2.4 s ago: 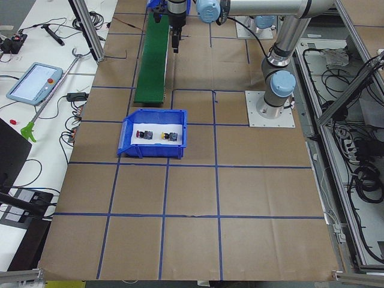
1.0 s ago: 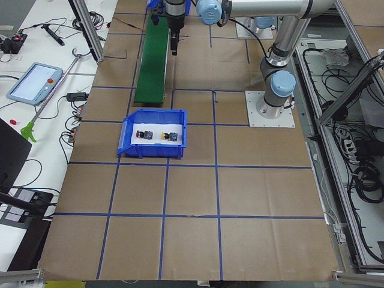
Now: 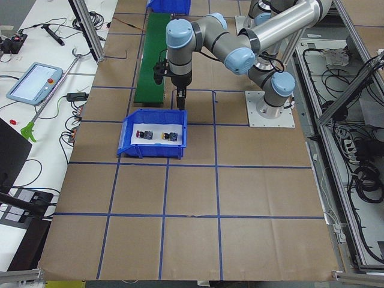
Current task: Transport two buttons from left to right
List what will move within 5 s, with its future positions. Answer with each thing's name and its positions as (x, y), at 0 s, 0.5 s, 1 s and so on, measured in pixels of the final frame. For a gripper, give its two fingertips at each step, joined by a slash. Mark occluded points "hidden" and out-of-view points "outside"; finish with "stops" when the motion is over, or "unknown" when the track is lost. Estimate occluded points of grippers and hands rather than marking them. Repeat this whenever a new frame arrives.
yellow push button: (170, 136) (170, 136) (170, 136) (170, 136) (170, 136) (170, 136) (170, 136) (169, 136) (168, 135) (164, 119) (161, 103)
robot's left gripper: (180, 105)/(182, 89) (182, 121)/(184, 103) (173, 126)/(175, 110) (168, 132)/(171, 116) (168, 138)/(170, 123) (170, 142)/(173, 127) (171, 143)/(174, 129) (171, 143)/(173, 130) (170, 140)/(171, 134) (168, 128)/(169, 121) (162, 103)/(162, 96)

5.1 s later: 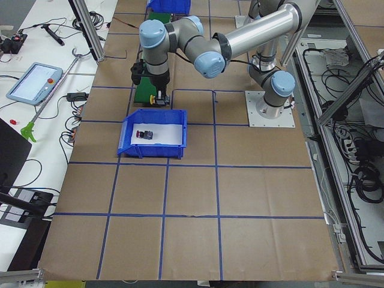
yellow push button: (160, 100) (152, 84) (147, 75) (148, 80) (150, 84) (150, 83) (150, 80) (150, 79) hidden hidden hidden
robot's left gripper: (158, 96)/(159, 89) (147, 75)/(148, 70) (150, 79)/(151, 74) (152, 87)/(153, 82) (153, 90)/(154, 85) (148, 88)/(150, 77) (147, 72)/(149, 60) (147, 72)/(149, 59) (146, 99)/(149, 84) (147, 118)/(151, 102) (142, 127)/(146, 111)

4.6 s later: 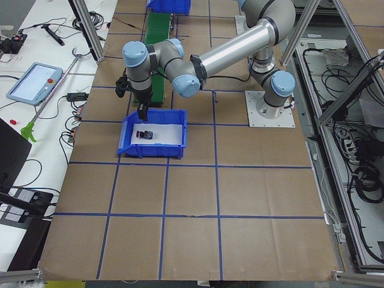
red push button: (145, 134) (145, 134) (145, 134) (145, 134) (145, 134) (144, 133) (143, 132) (146, 113) (148, 99) (148, 91) (148, 84)
robot's left gripper: (147, 119)/(150, 103) (141, 127)/(145, 112) (140, 136)/(143, 121) (143, 140)/(146, 126) (144, 141)/(146, 128) (144, 139)/(145, 133) (143, 133)/(144, 127) (147, 114)/(149, 107) (145, 94)/(146, 88) (148, 69)/(149, 64) (145, 76)/(146, 71)
robot's right gripper: outside outside (170, 1)/outside (168, 6)/outside (165, 13)/(165, 5) (162, 15)/(163, 7) (161, 17)/(162, 9) (161, 19)/(162, 11) stops

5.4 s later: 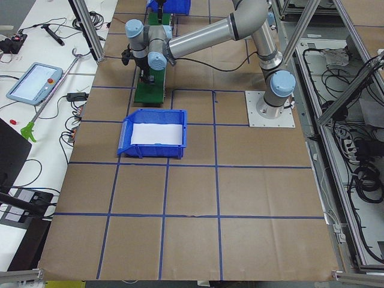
red push button: (148, 79) (149, 79) (150, 78) (151, 77) (151, 75) (151, 72) (151, 69) (152, 66) (152, 64) (153, 61) (153, 59)
robot's left gripper: (147, 82)/(148, 77) (149, 83)/(150, 78) (150, 84)/(151, 78) (147, 78)/(149, 67) (152, 61)/(155, 49) (174, 54)/(176, 42) stops
robot's right gripper: (161, 23)/(162, 16) (162, 24)/(163, 17) (160, 26)/(162, 19) (159, 27)/(162, 21) (159, 28)/(162, 21) (159, 29)/(162, 23) (159, 31)/(163, 25) (160, 32)/(163, 25) (161, 29)/(163, 26) (163, 17)/(164, 14) outside

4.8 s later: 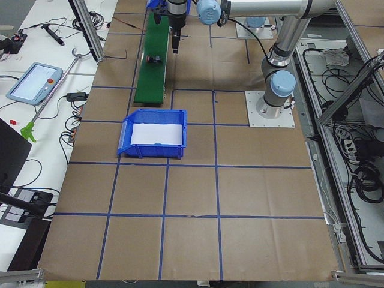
red push button: (153, 59) (154, 57) (154, 55) (154, 52) (155, 50) (155, 47) (155, 45) (155, 42) (156, 40) (156, 38) (157, 35)
robot's right gripper: outside outside outside outside (184, 1)/outside (183, 2)/outside outside outside outside outside (155, 3)/outside

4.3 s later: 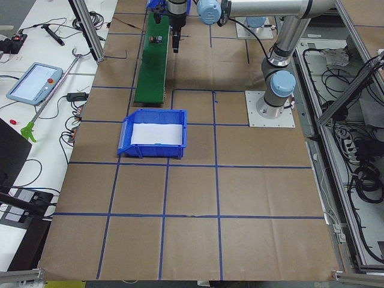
red push button: (156, 39) (156, 37) (157, 34) (157, 32) (157, 30) (157, 28) (158, 27) (158, 23) (158, 19) (158, 17) hidden
robot's right gripper: outside outside (155, 9)/(156, 2) (157, 17)/(158, 10) (157, 21)/(159, 13) (158, 22)/(160, 15) (159, 25)/(161, 18) (160, 28)/(162, 21) (162, 26)/(163, 23) (163, 15)/(164, 11) outside

